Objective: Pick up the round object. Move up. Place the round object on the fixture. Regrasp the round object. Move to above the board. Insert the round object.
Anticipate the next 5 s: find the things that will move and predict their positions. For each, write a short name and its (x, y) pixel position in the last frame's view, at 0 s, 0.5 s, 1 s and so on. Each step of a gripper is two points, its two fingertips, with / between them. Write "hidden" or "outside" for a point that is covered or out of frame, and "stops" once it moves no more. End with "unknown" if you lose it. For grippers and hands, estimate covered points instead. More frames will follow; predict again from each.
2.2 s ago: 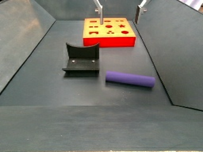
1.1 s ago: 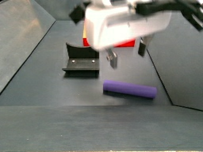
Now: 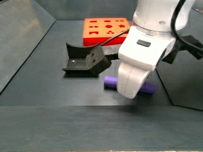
purple cylinder: (130, 85) (131, 83) (132, 83) (132, 83) (131, 79) (133, 72) (134, 64) (137, 53) (140, 41) (139, 29) (119, 21)
gripper: (132, 96)/(143, 78) (125, 93)/(135, 77) (128, 88)/(133, 81) (129, 88)/(134, 81) (127, 86)/(132, 79) (129, 78)/(134, 71) (129, 72)/(135, 64) (131, 62)/(137, 55) (134, 50)/(140, 43) (133, 36)/(140, 30) (111, 25)/(122, 23)

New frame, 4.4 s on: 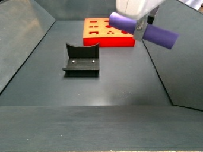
purple cylinder: (143, 31) (123, 23) (106, 17) (95, 15) (83, 13) (82, 13) (82, 19) (83, 39) (82, 47) stops
gripper: (137, 39)/(143, 33) (116, 27)/(125, 24) (99, 21)/(110, 21) (88, 19)/(99, 20) (77, 15)/(89, 16) (75, 13)/(87, 14) (76, 19)/(88, 20) (77, 39)/(87, 39) (77, 51)/(87, 51) (70, 51)/(93, 50) (67, 37)/(91, 36)

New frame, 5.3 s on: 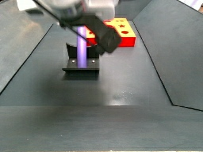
purple cylinder: (82, 48) (82, 48) (82, 48) (82, 48) (82, 48) (82, 48) (82, 48) (82, 48) (82, 48) (82, 48) (81, 39)
gripper: (65, 27)/(91, 26) (63, 5)/(89, 3) outside outside outside outside outside outside (69, 12)/(94, 10) (71, 31)/(94, 29) (78, 39)/(88, 39)

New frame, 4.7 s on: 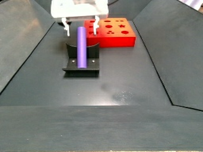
purple cylinder: (82, 48) (81, 34) (80, 20) hidden hidden hidden hidden (111, 2) (110, 7) (109, 12) (109, 15)
gripper: (71, 37)/(94, 36) (77, 33)/(87, 33) (74, 13)/(85, 12) outside outside outside outside outside outside (104, 1)/(113, 0) (104, 12)/(112, 12)

